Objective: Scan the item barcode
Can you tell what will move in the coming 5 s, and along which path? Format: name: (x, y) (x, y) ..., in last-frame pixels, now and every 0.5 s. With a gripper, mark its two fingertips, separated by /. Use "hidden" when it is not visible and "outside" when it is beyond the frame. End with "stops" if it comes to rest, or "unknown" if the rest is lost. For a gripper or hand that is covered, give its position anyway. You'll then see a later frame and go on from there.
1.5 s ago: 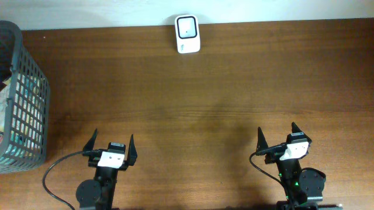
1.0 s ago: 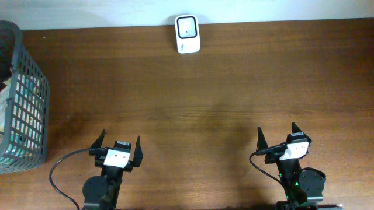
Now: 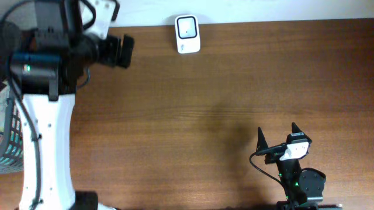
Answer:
pale yellow snack bag: (13, 105) (13, 105) (13, 105) hidden (172, 94) (190, 103) (194, 105) stops
orange spaghetti packet: hidden hidden hidden (19, 106) (19, 106) (19, 106) (19, 106) (19, 106) hidden (127, 96) (148, 113)
crumpled light teal pouch: (14, 146) hidden hidden (14, 146) (14, 146) hidden hidden hidden (9, 131) stops
robot's left gripper: (95, 27)/(133, 40) outside outside/(17, 87) outside (150, 58)/(150, 58) (110, 2)/(143, 14) outside/(17, 96) (8, 104)/(11, 103) outside (136, 88)/(139, 88) outside/(27, 24)

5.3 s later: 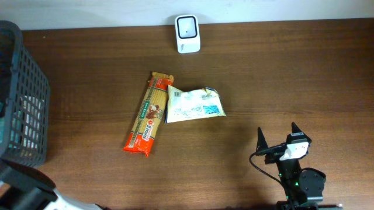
pale yellow snack bag: (194, 105) (194, 105) (194, 105) (194, 105) (195, 105) (201, 104) (207, 104) stops
orange spaghetti packet: (150, 114) (150, 114) (150, 114) (150, 114) (152, 114) (162, 115) (169, 116) stops
white tube with gold cap: (32, 122) (20, 116) (8, 109) (52, 102) (107, 99) (143, 116) stops
crumpled light teal pouch: (9, 130) hidden hidden hidden (8, 132) (8, 132) (8, 132) (8, 132) (6, 127) (38, 118) (82, 113)
robot's left gripper: outside (17, 117)/(38, 106) (33, 108)/(34, 107) outside (116, 89)/(117, 89) (151, 103)/(157, 102) (18, 55)/(58, 45) outside/(5, 114) (13, 127)/(16, 125) (107, 82)/(110, 81) outside/(26, 48)

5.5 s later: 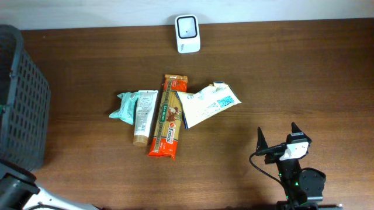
small teal tissue pack: hidden hidden (209, 112) (217, 120) (224, 128) stops
robot's left gripper: outside outside (207, 113)/(208, 113) (142, 17)/(173, 32) outside outside outside/(2, 89) outside outside/(26, 53) outside outside

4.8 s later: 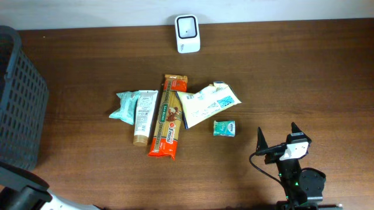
small teal tissue pack: hidden hidden hidden hidden (89, 96) (119, 142) stops
robot's left gripper: outside outside/(5, 102) outside outside (124, 103)/(124, 103) (97, 115)/(126, 110) outside/(32, 88) (2, 96)/(39, 89) stops
robot's right gripper: (260, 128)/(291, 123) (260, 128)/(291, 123) (260, 128)/(291, 123) (260, 128)/(291, 123) (260, 128)/(291, 123) (260, 128)/(291, 123) (260, 128)/(291, 123) (258, 127)/(289, 121) (263, 105)/(297, 97) (234, 118)/(251, 113) (224, 120)/(231, 113)

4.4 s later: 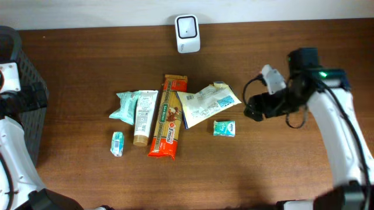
small teal tissue pack: (224, 128) (225, 134) (225, 140) (227, 136) (229, 133) (225, 135) (214, 138) (210, 138) (207, 137) (215, 135) (215, 135)
robot's right gripper: (244, 113)/(265, 107) (225, 117)/(232, 109) (221, 129)/(231, 124) (220, 132)/(231, 122) (232, 116)/(240, 117) (237, 133)/(247, 133) (208, 136)/(217, 135) (214, 145)/(223, 145) (212, 145)/(212, 145) (222, 134)/(243, 137) (214, 141)/(230, 145)

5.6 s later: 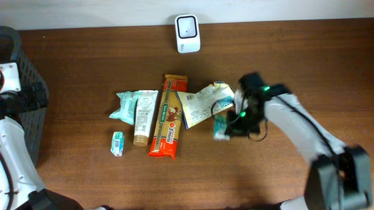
small teal tissue pack: (221, 127) (211, 69) (211, 38) (196, 30) (186, 5) hidden (257, 79) (254, 78) (235, 70) (202, 57) (208, 58)
robot's right gripper: (226, 132)/(226, 132) (215, 77)/(215, 77) (215, 50)/(215, 50) (198, 59)/(198, 59) (192, 2)/(192, 2) (207, 33)/(215, 29) (255, 66)/(271, 71) (257, 73)/(266, 77) (242, 75)/(242, 75) (225, 64)/(225, 64) (207, 41)/(229, 43)

